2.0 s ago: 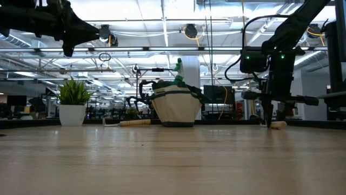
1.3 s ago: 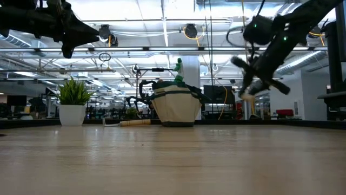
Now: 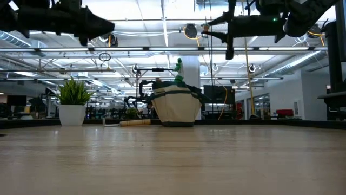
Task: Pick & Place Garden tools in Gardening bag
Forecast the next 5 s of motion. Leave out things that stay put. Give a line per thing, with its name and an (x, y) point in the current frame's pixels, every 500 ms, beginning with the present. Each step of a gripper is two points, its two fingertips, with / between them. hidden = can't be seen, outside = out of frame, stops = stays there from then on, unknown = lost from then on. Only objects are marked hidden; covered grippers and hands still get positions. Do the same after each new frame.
wooden-handled hand rake: (205, 29) (197, 26) (196, 21) (195, 18) (195, 19) (194, 24) (193, 27) (192, 25) (191, 23) (181, 24) (171, 24)
green and white spray bottle: (177, 87) (177, 87) (181, 90) (183, 92) stops
robot's left gripper: (115, 28)/(115, 25) (127, 11)/(127, 8) outside outside outside outside outside/(200, 9) (204, 2)/(205, 14) (202, 12)/(203, 17) (199, 22)/(199, 26) (178, 23)/(179, 24)
robot's right gripper: (202, 25)/(202, 28) (194, 23)/(193, 26) (191, 18)/(191, 21) (191, 16)/(190, 19) (191, 17)/(190, 20) (191, 23)/(190, 26) (189, 24)/(188, 27) (189, 22)/(188, 26) (189, 22)/(188, 26) (189, 27)/(188, 35) (191, 34)/(191, 46)

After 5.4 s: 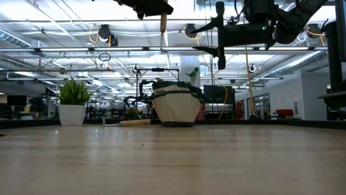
wooden-handled hand rake: (163, 25) (169, 29) (176, 37) (179, 40) (179, 39) (180, 38) (180, 38) (180, 38) (183, 43) (192, 53) (190, 64)
robot's left gripper: (171, 12)/(172, 10) (173, 16)/(174, 14) (184, 23)/(185, 21) (184, 29)/(185, 27) (185, 27)/(186, 25) (186, 25)/(187, 22) (186, 25)/(187, 22) (186, 25)/(187, 22) (177, 39)/(182, 32) (140, 57)/(148, 54) (138, 60)/(146, 56)
robot's right gripper: (191, 31)/(192, 44) (191, 26)/(191, 37) (192, 28)/(194, 36) (183, 14)/(184, 22) (180, 10)/(182, 22) (174, 11)/(176, 24) (173, 11)/(174, 20) (173, 13)/(174, 16) (174, 24)/(175, 27) (188, 36)/(190, 38) (188, 50)/(190, 51)

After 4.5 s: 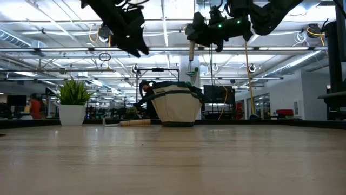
wooden-handled hand rake: (192, 53) (190, 64) (187, 73) (186, 78) (185, 82) (184, 82) (186, 83) stops
green and white spray bottle: (183, 92) (183, 92) (181, 93) (180, 93) (179, 93) stops
robot's right gripper: (188, 36)/(190, 38) (188, 50)/(190, 51) (185, 58)/(187, 60) (180, 63)/(182, 64) (178, 70)/(180, 71) (172, 67)/(177, 70) (173, 55)/(177, 58) (173, 55)/(174, 56) (176, 54)/(177, 55) (178, 52)/(179, 52) (183, 45)/(183, 45)

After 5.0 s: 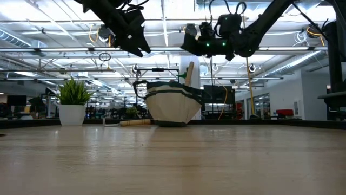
robot's left gripper: (143, 56)/(150, 52) (130, 67)/(135, 64) (117, 81)/(121, 79) (121, 95)/(125, 96) (125, 100)/(127, 103) (128, 98)/(131, 100) (130, 104)/(135, 107) (137, 113)/(141, 116) (132, 127)/(133, 130) (126, 130)/(129, 132) (129, 130)/(130, 130)
robot's right gripper: (183, 45)/(183, 45) (187, 30)/(187, 30) (200, 23)/(201, 23) (216, 29)/(216, 30) (219, 35)/(219, 35) (228, 53)/(228, 53) (234, 46)/(234, 46) (232, 41)/(232, 41) stops

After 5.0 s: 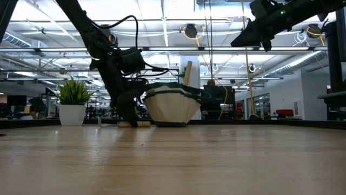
wooden-handled hand rake: (185, 83) (186, 83) (196, 89) stops
wooden-handled hand cultivator: (125, 123) (121, 97) (133, 58) (151, 42) (163, 33) (179, 43) (186, 50) (185, 57) (181, 69) (176, 73) (173, 81)
robot's left gripper: (129, 130)/(130, 130) (131, 99)/(132, 98) (145, 57)/(146, 55) (161, 38)/(162, 35) (169, 27)/(169, 24) (184, 35)/(185, 33) (190, 45)/(191, 43) (189, 52)/(190, 52) (187, 61)/(189, 61) (182, 68)/(184, 68) (181, 77)/(182, 76)

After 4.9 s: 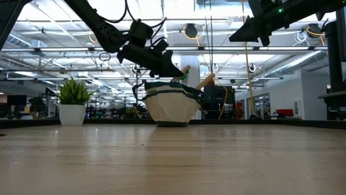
wooden-handled hand cultivator: (174, 80) (173, 83) (172, 86) (175, 90) stops
robot's left gripper: (181, 76)/(182, 76) (181, 80)/(182, 80) (176, 86)/(178, 87) (175, 73)/(178, 73) (165, 47)/(169, 45) (128, 50)/(132, 46) (84, 54)/(89, 47) (30, 49)/(42, 43) outside/(11, 34) outside outside

